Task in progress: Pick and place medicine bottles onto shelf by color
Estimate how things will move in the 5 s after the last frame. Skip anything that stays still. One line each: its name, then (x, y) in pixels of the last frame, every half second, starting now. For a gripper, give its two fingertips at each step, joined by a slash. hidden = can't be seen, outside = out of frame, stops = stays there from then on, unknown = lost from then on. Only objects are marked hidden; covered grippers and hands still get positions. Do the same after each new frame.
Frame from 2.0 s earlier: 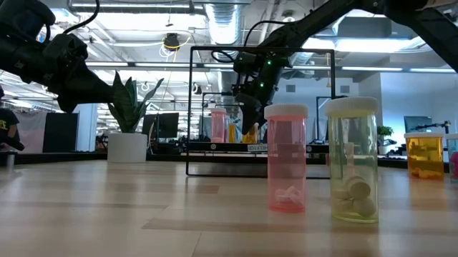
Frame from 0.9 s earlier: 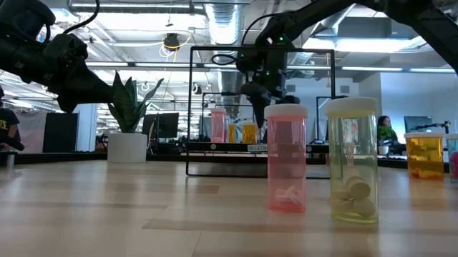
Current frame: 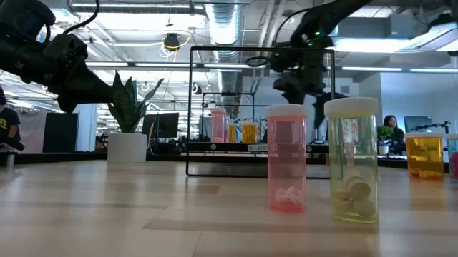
robot's right gripper: (296, 123)/(317, 128) (328, 127)/(355, 129) (333, 129)/(361, 130) (341, 128)/(374, 126) (364, 122)/(405, 123) (373, 123)/(417, 124) (443, 115)/outside outside outside outside outside

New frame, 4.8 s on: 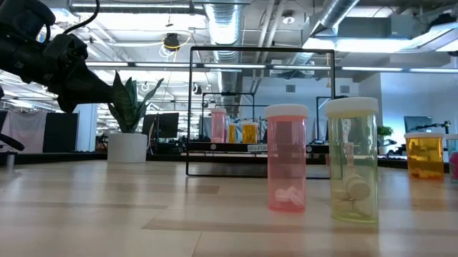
small pale green medicine bottle: hidden hidden hidden (406, 111) (370, 103) (319, 106) hidden hidden (257, 127) stops
robot's right gripper: outside outside outside (419, 109)/(437, 111) (361, 102)/(374, 103) (314, 106)/(323, 107) (279, 116)/(287, 116) (261, 124)/(269, 124) (252, 125)/(259, 125) stops

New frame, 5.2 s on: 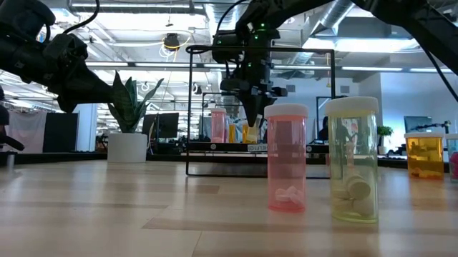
small pale green medicine bottle: (254, 129) (255, 131) (254, 131) (253, 131) (254, 131) (255, 132) (255, 133) (258, 135) (264, 129) hidden hidden
robot's right gripper: (252, 127)/(259, 127) (250, 127)/(258, 127) (251, 130)/(259, 130) (248, 130)/(256, 130) (251, 130)/(259, 130) (252, 130)/(258, 130) (251, 130)/(258, 130) (255, 147)/(262, 147) (272, 131)/(279, 130) (304, 119)/(313, 118) (375, 116)/(385, 114)

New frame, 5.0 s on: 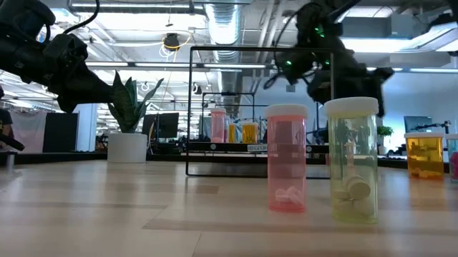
small pale green medicine bottle: hidden (413, 136) (409, 153) (408, 159) (404, 150) (407, 150) (398, 156) (399, 154) (399, 154) (397, 155) (394, 162)
robot's right gripper: (375, 116)/(385, 114) (426, 135)/(436, 133) (423, 147)/(433, 147) (429, 155)/(438, 154) (429, 142)/(437, 140) (436, 140)/(443, 139) (423, 152)/(430, 151) (426, 148)/(434, 148) (430, 143)/(437, 143) (422, 150)/(429, 151) (415, 153)/(424, 154)

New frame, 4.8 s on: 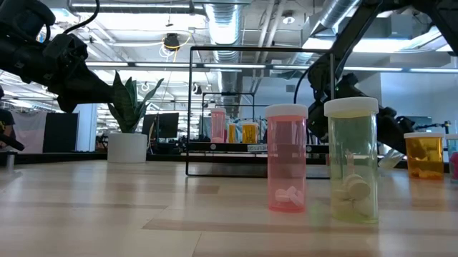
small pale green medicine bottle: (393, 157) (396, 168) (396, 168) (396, 168) (397, 168) (397, 165) (403, 151) (433, 128) (418, 124) (403, 123) (387, 128)
robot's right gripper: (417, 153)/(425, 154) (410, 156)/(421, 156) (392, 158)/(403, 159) (396, 161)/(410, 162) (398, 173)/(413, 174) (394, 173)/(403, 174) (395, 155)/(404, 157) (436, 129)/(450, 129) (414, 125)/(428, 127) (390, 110)/(409, 117) (376, 113)/(388, 122)

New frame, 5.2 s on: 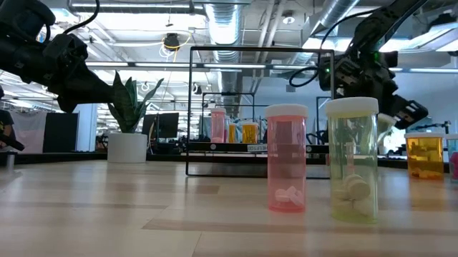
small pale green medicine bottle: (377, 133) (400, 170) stops
robot's right gripper: (370, 123)/(379, 128) (378, 133)/(387, 136) (356, 129)/(365, 130) (376, 117)/(385, 116) (373, 115)/(384, 115) (374, 123)/(395, 122) (376, 117)/(421, 113) (396, 114)/(445, 108) (392, 121)/(448, 114) (385, 140)/(439, 138) (395, 142)/(449, 142)

